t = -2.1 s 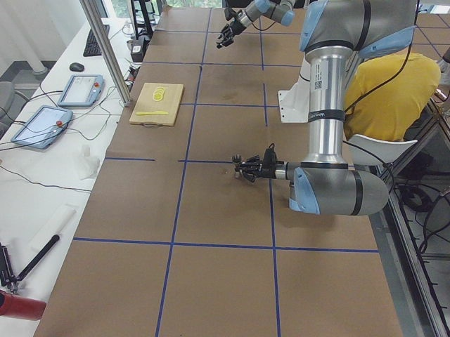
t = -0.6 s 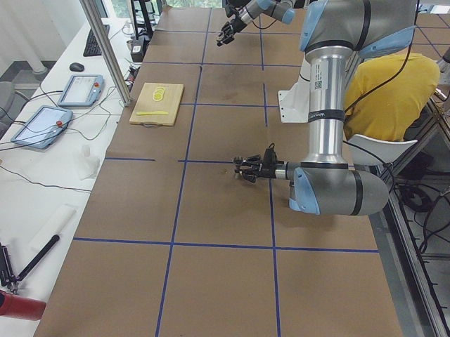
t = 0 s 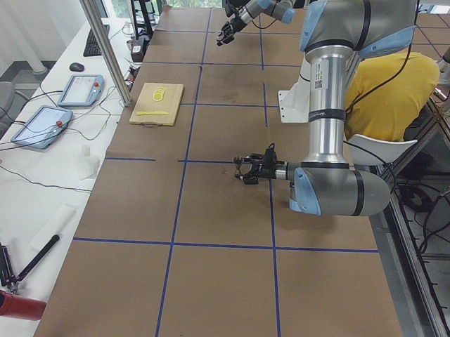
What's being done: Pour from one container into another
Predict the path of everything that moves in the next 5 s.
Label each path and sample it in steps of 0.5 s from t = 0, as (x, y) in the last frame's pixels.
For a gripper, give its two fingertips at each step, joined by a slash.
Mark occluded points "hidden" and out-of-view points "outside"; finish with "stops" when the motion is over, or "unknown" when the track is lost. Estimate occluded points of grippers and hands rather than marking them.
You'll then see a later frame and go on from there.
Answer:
robot's left gripper: (235, 175)/(240, 160) (236, 176)/(241, 161) (244, 176)/(249, 161) (254, 178)/(259, 163) (256, 182)/(258, 165) (257, 167)/(259, 151) (257, 145)/(259, 131) (251, 131)/(251, 117) (241, 120)/(241, 107) (226, 113)/(224, 99) (206, 96)/(201, 83)

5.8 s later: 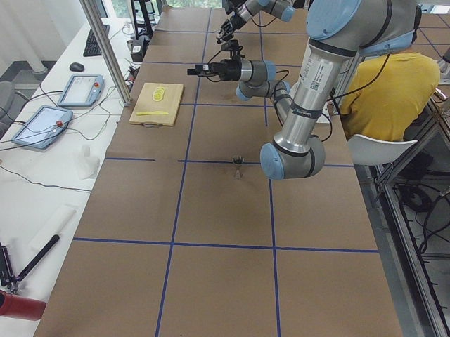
small clear glass: (219, 38) (219, 37) (218, 36) (218, 36) (217, 34) (216, 35) (217, 40) (220, 50) (224, 56) (227, 60) (228, 61)
robot's left gripper: (194, 68)/(187, 72) (187, 46)/(181, 61) (161, 39)/(161, 56) (127, 56)/(138, 65) (111, 86)/(129, 85) (112, 139)/(133, 130) (124, 177)/(142, 161) (141, 201)/(155, 181) (153, 218)/(168, 196) (160, 221)/(174, 198) (160, 220)/(174, 198)
robot's right gripper: (216, 42)/(215, 37) (216, 41)/(215, 36) (215, 40)/(214, 36) (215, 40)/(214, 35) (214, 39)/(213, 34) (213, 38)/(213, 34) (212, 44)/(213, 40) (215, 54)/(216, 49) (220, 60)/(221, 55) (222, 64)/(222, 60) (224, 66)/(224, 61)

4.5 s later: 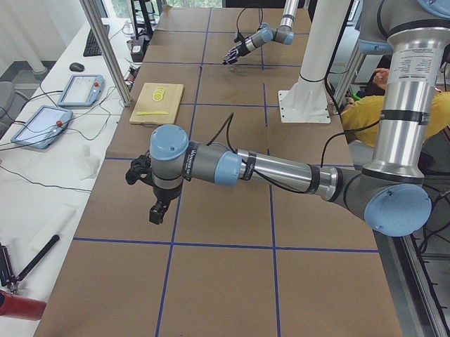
robot's left gripper: (160, 221)/(174, 198) (160, 220)/(174, 198) (160, 220)/(174, 197) (160, 219)/(173, 197) (159, 219)/(173, 197) (160, 219)/(174, 197) (163, 221)/(177, 198) (175, 233)/(188, 210) (195, 250)/(205, 226) (203, 253)/(211, 227) (203, 255)/(211, 230)
robot's right gripper: (222, 64)/(222, 60) (224, 66)/(224, 61) (225, 67)/(225, 62) (226, 67)/(226, 61) (227, 64)/(227, 57) (232, 56)/(231, 49) (232, 45)/(230, 39) (223, 25)/(221, 18) (216, 6)/outside (221, 0)/outside (224, 2)/outside

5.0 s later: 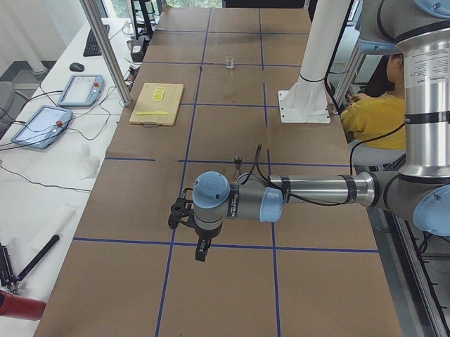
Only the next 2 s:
robot's left gripper: (203, 255)/(211, 230) (194, 251)/(203, 226) (193, 244)/(204, 220) (204, 238)/(212, 214) (210, 235)/(216, 210)

